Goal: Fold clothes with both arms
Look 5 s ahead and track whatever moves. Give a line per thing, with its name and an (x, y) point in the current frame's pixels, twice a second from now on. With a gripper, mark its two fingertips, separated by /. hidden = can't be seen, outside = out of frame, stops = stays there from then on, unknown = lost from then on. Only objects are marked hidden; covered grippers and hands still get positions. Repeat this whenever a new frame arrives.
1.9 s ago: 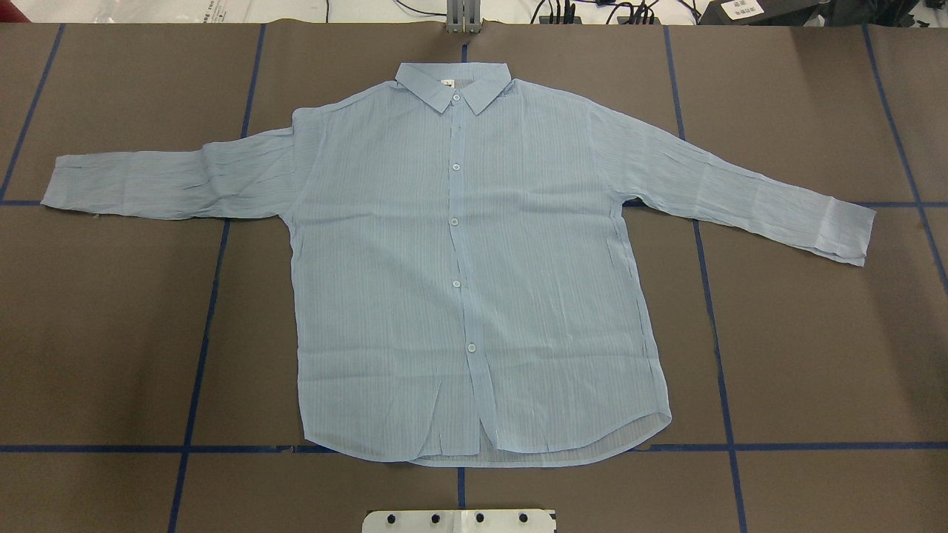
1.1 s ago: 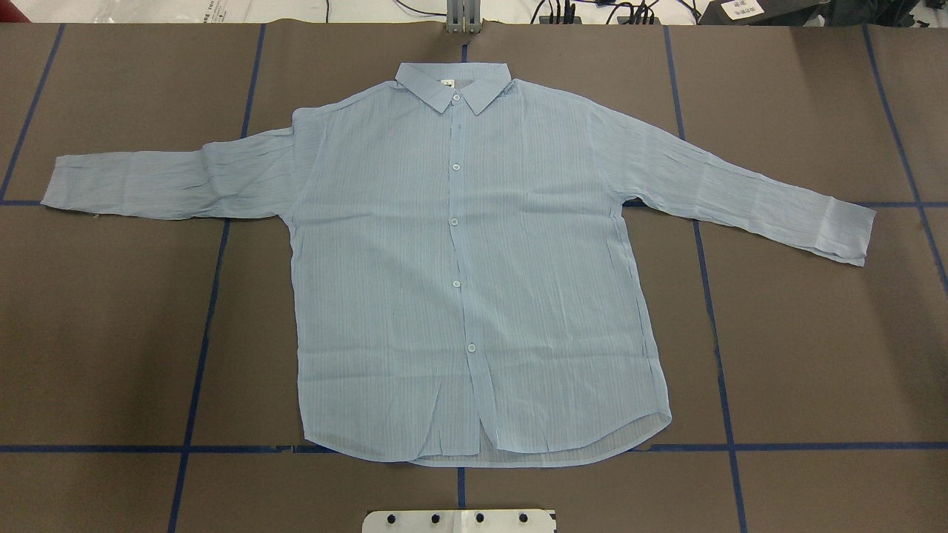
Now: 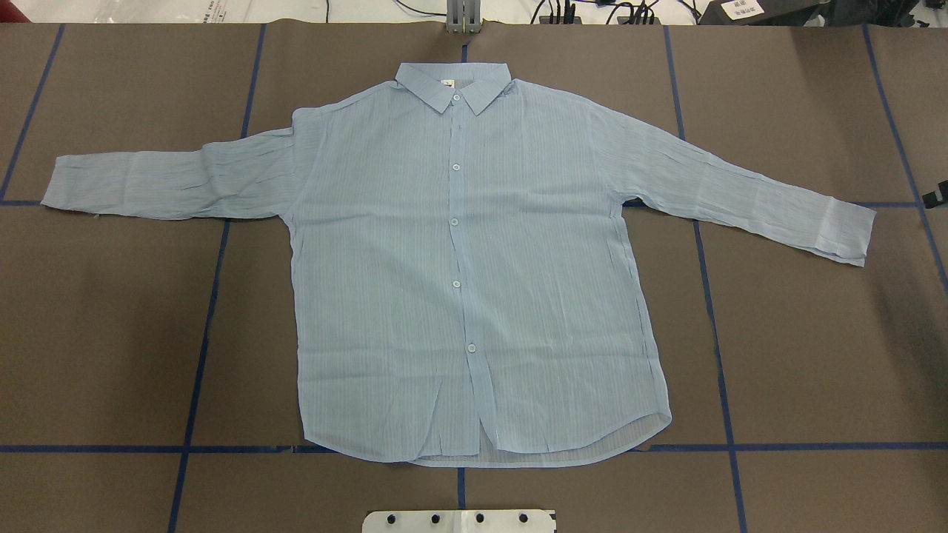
light blue button-up shirt: (468, 262) (468, 262) (468, 262) (468, 262) (468, 262) (468, 262) (468, 262) (468, 261) (461, 261) (452, 263) (449, 265)
robot's right gripper: (927, 202)/outside (858, 229)/(903, 228) (837, 248)/(882, 248) (841, 252)/(883, 252) (843, 253)/(872, 253) (850, 253)/(865, 253) (862, 243)/(863, 243) (845, 208)/(847, 208) (706, 149)/(707, 149) (537, 112)/(539, 113) (447, 113)/(448, 113)

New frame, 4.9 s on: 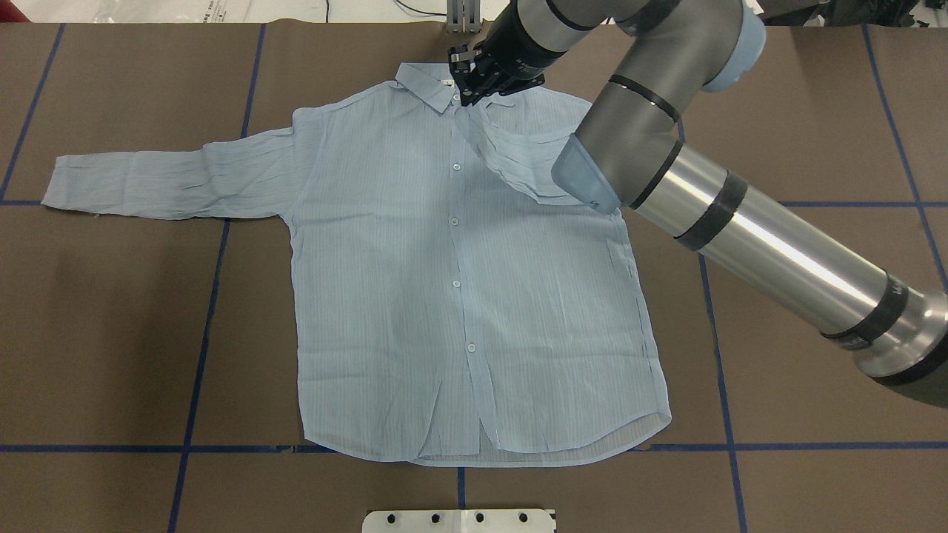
robot's left gripper: outside outside outside outside outside outside/(48, 187) (21, 203)/(62, 200) (27, 206)/(60, 203) (34, 204)/(61, 202) (41, 202)/(58, 201) (53, 198)/(53, 198)
robot's right gripper: (464, 103)/(465, 103) (424, 146)/(426, 146) (362, 189)/(377, 187) (327, 193)/(381, 188) (351, 184)/(410, 184) (420, 171)/(480, 169) (496, 172)/(556, 163) (503, 171)/(562, 161) stops

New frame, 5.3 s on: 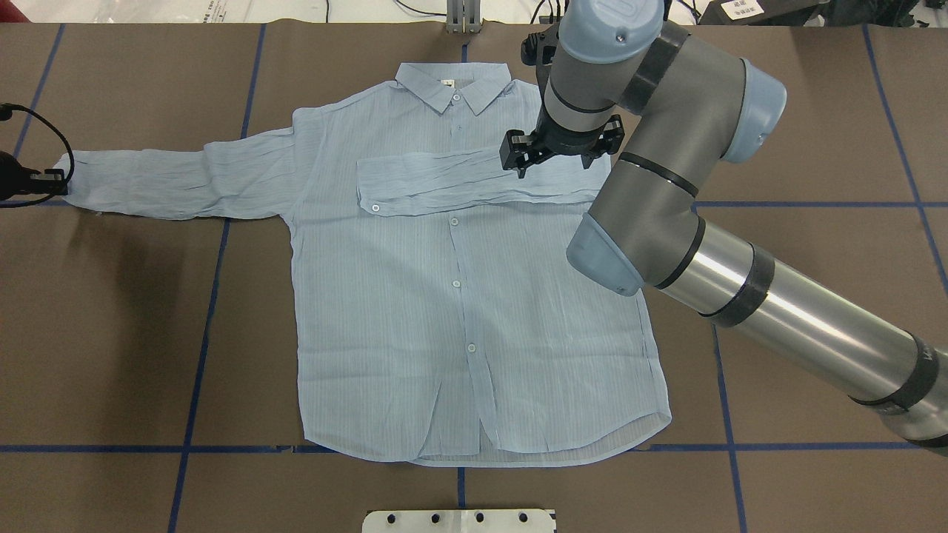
light blue button-up shirt: (449, 266) (452, 267) (457, 268) (466, 272) stops
robot's left gripper: (62, 189)/(62, 189) (91, 152)/(91, 152) (205, 117)/(205, 117) (373, 128)/(374, 128) (448, 109)/(448, 109) (472, 100)/(472, 100) (487, 109)/(487, 109) (517, 141)/(517, 141) (556, 188)/(578, 160) (506, 204)/(545, 162) (414, 242)/(463, 210)
robot's right gripper: (522, 173)/(581, 164) (592, 180)/(650, 167) (678, 186)/(732, 167) (748, 186)/(800, 163) (770, 191)/(821, 170) (773, 192)/(823, 171) (775, 192)/(825, 172) (775, 193)/(825, 173) (770, 189)/(820, 169) (763, 185)/(812, 166) (737, 217)/(789, 206)

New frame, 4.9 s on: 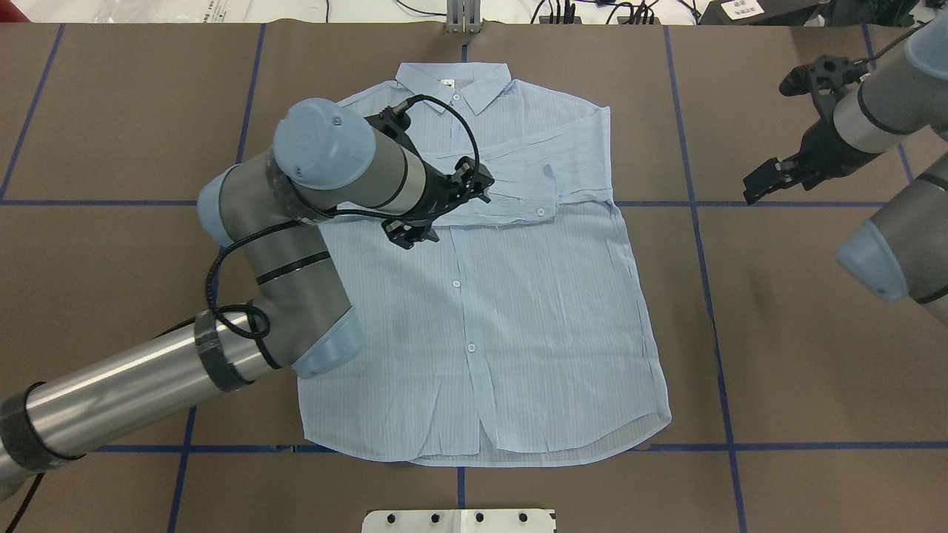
robot's left gripper: (439, 232)/(485, 197) (349, 265)/(405, 240) (308, 287)/(367, 267) (302, 291)/(361, 271) (301, 291)/(359, 272) (301, 291)/(359, 272) (301, 291)/(359, 272) (301, 291)/(359, 272) (301, 291)/(358, 272) (277, 333)/(333, 317) (280, 402)/(334, 385)
robot's right gripper: (748, 198)/(800, 185) (714, 277)/(764, 270) (667, 348)/(719, 343) (639, 387)/(693, 380) (634, 397)/(682, 390) (641, 402)/(676, 397) (646, 407)/(671, 403) (651, 408)/(668, 406) (660, 409)/(661, 409) (650, 397)/(650, 397) (646, 383)/(646, 383)

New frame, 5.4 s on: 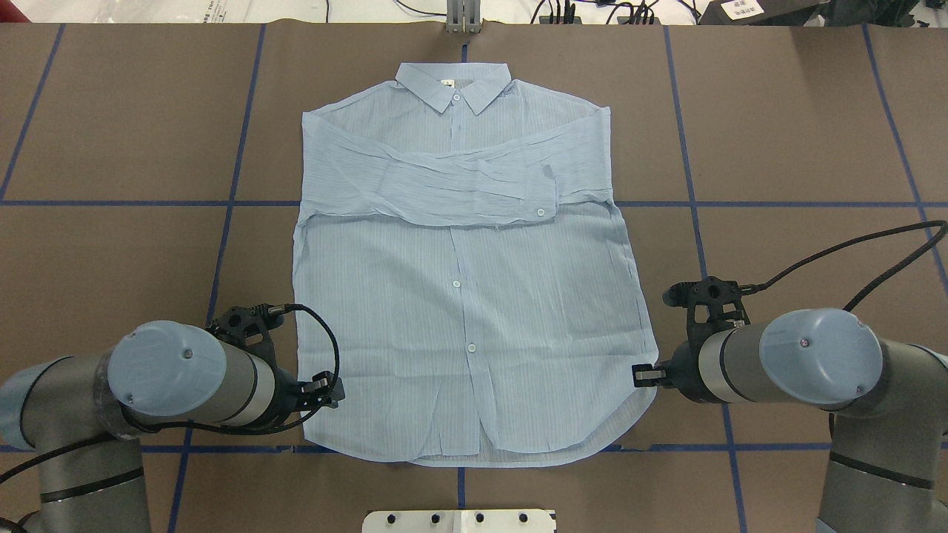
light blue button-up shirt: (468, 274) (468, 274) (468, 274) (468, 273) (467, 272) (466, 268) (465, 263) (465, 260) (464, 249) (463, 231) (462, 203)
robot's left gripper: (283, 416)/(333, 399) (286, 420)/(331, 405) (290, 433)/(330, 419) (304, 429)/(321, 423) (314, 421)/(314, 421) (307, 404)/(307, 403) (306, 398)/(306, 398) (309, 394)/(309, 393) (305, 375)/(305, 374) (296, 343)/(297, 343) (277, 285)/(278, 285)
robot's right gripper: (648, 377)/(648, 377) (649, 374)/(649, 374) (649, 373)/(649, 373) (650, 371)/(650, 371) (650, 365)/(650, 365) (649, 347)/(649, 347) (656, 332)/(656, 332) (661, 324)/(661, 324) (668, 305)/(668, 305) (662, 275)/(662, 275) (656, 213)/(656, 213)

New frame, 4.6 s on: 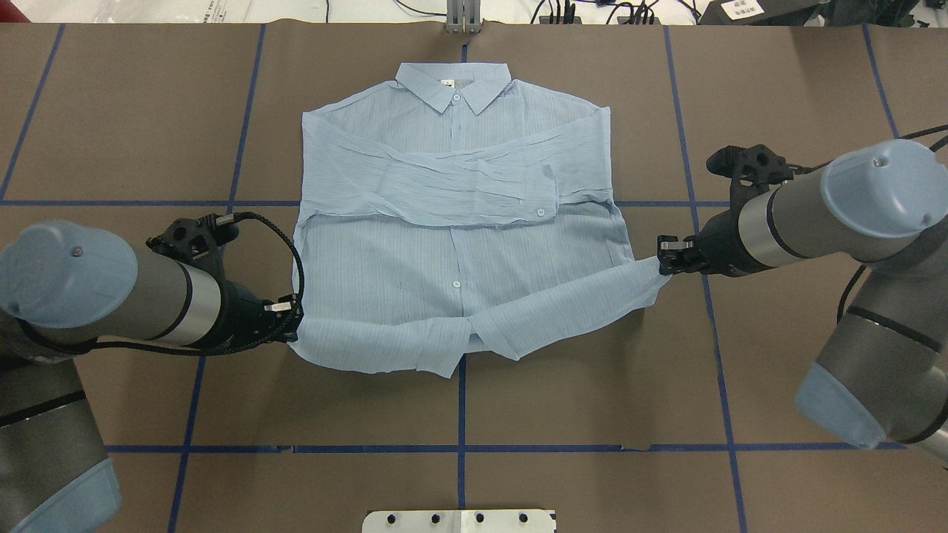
light blue button-up shirt: (462, 227) (462, 200) (462, 184) (461, 167) (458, 161) stops
robot's left gripper: (293, 334)/(293, 334) (277, 272)/(278, 272) (283, 180)/(284, 180) (290, 109)/(290, 109) (290, 83)/(290, 83) (293, 82)/(293, 82) (290, 84)/(290, 84) (277, 93)/(305, 73) (269, 93)/(311, 62) stops
robot's right gripper: (662, 268)/(662, 268) (654, 200)/(654, 200) (641, 129)/(641, 129) (633, 90)/(634, 90) (628, 83)/(628, 83) (618, 74)/(618, 74) (606, 78)/(606, 78) (591, 80)/(616, 87) (592, 109)/(642, 120) (596, 171)/(644, 179) (600, 187)/(629, 191)

